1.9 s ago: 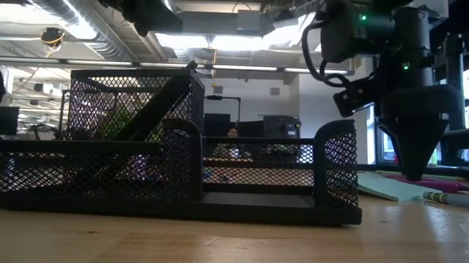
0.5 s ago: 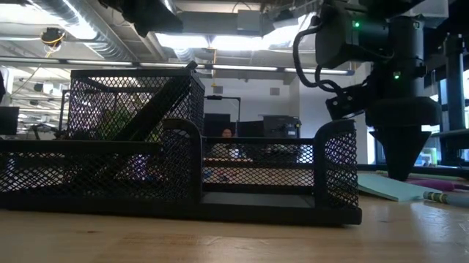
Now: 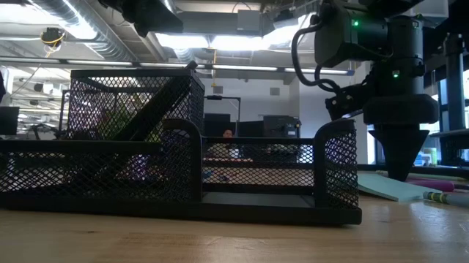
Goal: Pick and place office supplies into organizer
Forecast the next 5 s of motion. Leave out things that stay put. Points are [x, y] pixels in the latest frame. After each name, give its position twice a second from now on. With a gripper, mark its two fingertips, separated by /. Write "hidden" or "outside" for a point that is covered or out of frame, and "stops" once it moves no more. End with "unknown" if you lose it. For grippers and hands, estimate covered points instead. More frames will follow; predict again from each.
pink-handled scissors: [435, 185] [419, 149] [362, 95] [278, 30] [244, 4] [235, 9] [228, 13] [225, 15] [221, 17] stops
robot's left gripper: [182, 30]/[182, 27] [182, 30]/[182, 27] [184, 25]/[184, 21] outside [228, 6]/outside [219, 14]/[226, 4] [219, 14]/[226, 4] [218, 16]/[226, 5] [220, 21]/[228, 14] [224, 12]/[225, 10] [225, 10]/[226, 9]
robot's right gripper: [396, 183]/[396, 182] [388, 160]/[388, 159] [291, 34]/[294, 37] outside outside outside outside outside outside stops

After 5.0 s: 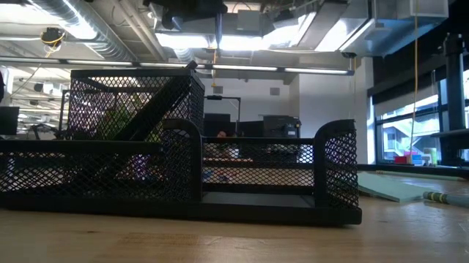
pink-handled scissors: [219, 16] [213, 12] [196, 3] [163, 5] [148, 14] [154, 38] [155, 59] [162, 63] [168, 68] [170, 73] [170, 77]
robot's left gripper: [225, 10]/[226, 9] [221, 4]/[222, 3] outside outside outside [176, 31]/[173, 27] [173, 81]/[170, 77] [174, 84]/[169, 78] [174, 86]/[168, 79] [161, 85]/[148, 71] [157, 81]/[142, 65]
robot's right gripper: outside outside outside outside/[261, 9] [244, 2]/[259, 16] [241, 8]/[257, 22] stops

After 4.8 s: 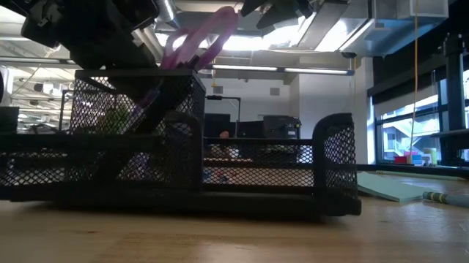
robot's left gripper: [160, 85]/[146, 69] [148, 48]/[132, 29] [173, 29]/[169, 17] [181, 47]/[182, 37] [182, 51]/[182, 42] [183, 54]/[184, 46] stops
robot's right gripper: [242, 9]/[257, 22] [242, 9]/[257, 22] [287, 52]/[302, 60] [335, 85]/[350, 82] [357, 123]/[373, 119] [367, 155]/[385, 151] [366, 164]/[386, 162] [364, 167]/[379, 166] [369, 171]/[379, 170] [374, 176]/[382, 175] [375, 176]/[379, 175]

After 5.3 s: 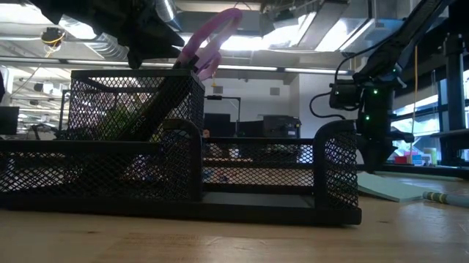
light green pen: [418, 175] [413, 176] [400, 169] [330, 128] [267, 62] [235, 14] [222, 6] [218, 6] [213, 7] stops
robot's left gripper: [183, 55]/[184, 46] [183, 55]/[184, 46] [183, 55]/[184, 46] [183, 55]/[185, 46] [190, 37]/[192, 27] [195, 13]/outside [209, 7]/outside outside outside outside outside
robot's right gripper: [374, 176]/[378, 176] [376, 175]/[377, 175] [357, 164]/[357, 164] [303, 129]/[304, 129] [235, 14]/[236, 15] outside outside outside outside stops

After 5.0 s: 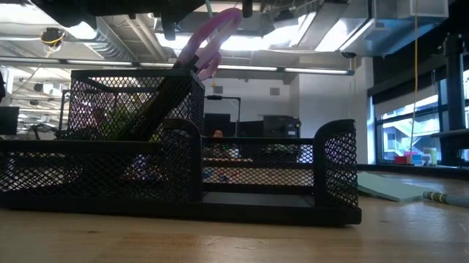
light green pen: [209, 7] [208, 8] [208, 8] [207, 8] [186, 16] [169, 36] [163, 60] [143, 104] [137, 121] [133, 130] [133, 130]
robot's left gripper: outside outside outside outside outside outside [207, 15]/[207, 15] [203, 58]/[203, 57] [203, 61]/[201, 53] outside outside
robot's right gripper: outside outside outside outside outside/[239, 15] outside/[241, 19] outside/[245, 24] outside/[247, 28] outside/[247, 28] [250, 11]/[263, 39] [329, 49]/[355, 69]

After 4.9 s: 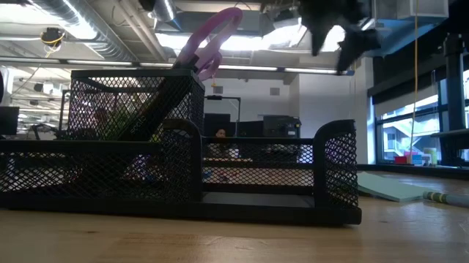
grey pen: [450, 199] [450, 199] [450, 199] [450, 199] [451, 199] [456, 199] [459, 194] [461, 189] [436, 132] [342, 37] [254, 16]
robot's right gripper: [318, 50]/[343, 69] [376, 67]/[402, 86] [400, 136]/[432, 135] [417, 189]/[449, 189] [435, 216]/[460, 211] [455, 217]/outside [459, 217]/[467, 215] [455, 214]/[457, 214] [409, 107]/[410, 108] outside outside

